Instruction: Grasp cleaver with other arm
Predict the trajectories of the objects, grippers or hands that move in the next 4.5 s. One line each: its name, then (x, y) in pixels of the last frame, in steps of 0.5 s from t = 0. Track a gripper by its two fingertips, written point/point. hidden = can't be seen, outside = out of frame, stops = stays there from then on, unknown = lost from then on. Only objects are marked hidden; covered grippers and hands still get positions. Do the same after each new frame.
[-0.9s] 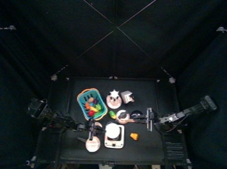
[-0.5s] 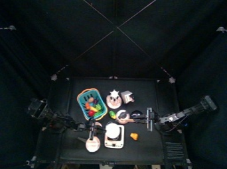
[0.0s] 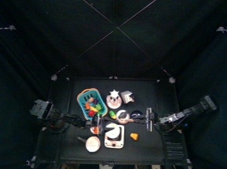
toy cleaver with pale blade: (126, 121) (126, 121) (126, 121) (126, 121) (125, 122) (124, 119) (123, 119) (123, 121) (123, 123) (123, 124)
left gripper: (112, 122)/(115, 128) (117, 117)/(119, 125) (120, 119)/(120, 124) (122, 121)/(122, 123) (121, 122)/(121, 123) (119, 120)/(119, 121) (118, 120)/(118, 121) (117, 122)/(117, 123) (117, 123)/(117, 124) (118, 124)/(118, 125)

